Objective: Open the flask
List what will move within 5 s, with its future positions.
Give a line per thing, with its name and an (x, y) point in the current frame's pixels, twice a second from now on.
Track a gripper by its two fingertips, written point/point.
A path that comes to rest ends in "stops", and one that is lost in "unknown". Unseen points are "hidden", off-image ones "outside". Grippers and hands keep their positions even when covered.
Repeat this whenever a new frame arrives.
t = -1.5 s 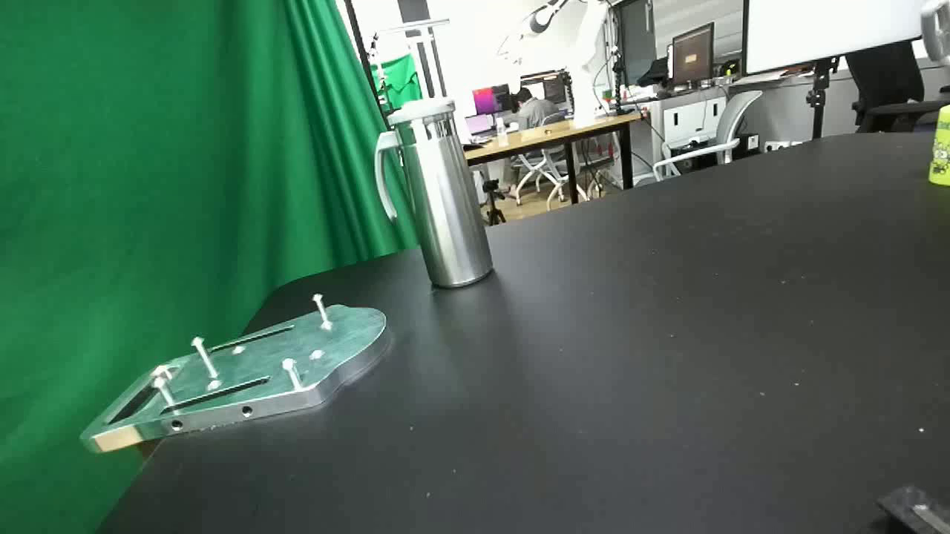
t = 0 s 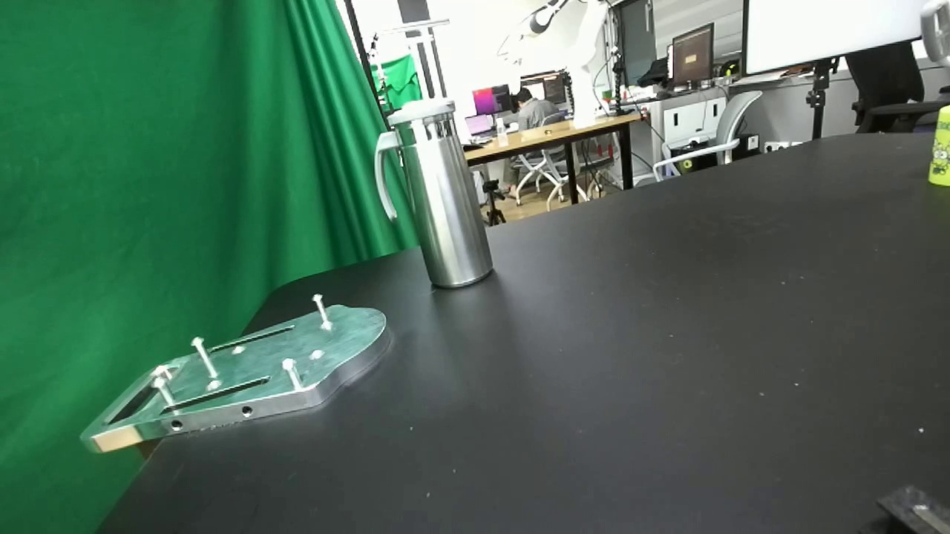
gripper: outside outside outside outside outside outside outside (448, 6)/(448, 6) (404, 82)/(404, 82) (395, 99)/(395, 99) (402, 110)/(401, 110)

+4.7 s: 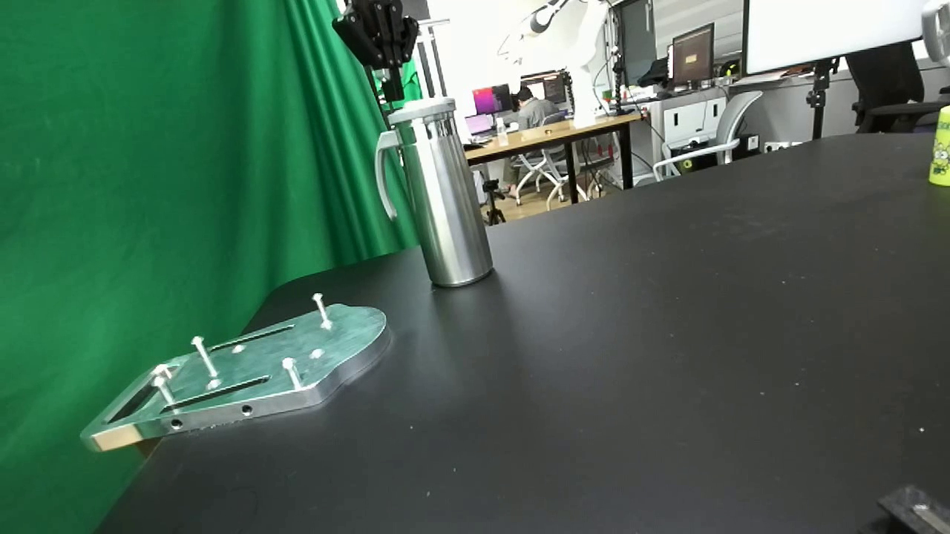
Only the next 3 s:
gripper: (396, 103)/(396, 103) (403, 110)/(403, 110) (407, 111)/(407, 111) (405, 112)/(405, 112) (406, 80)/(406, 80) (417, 14)/(413, 14) outside

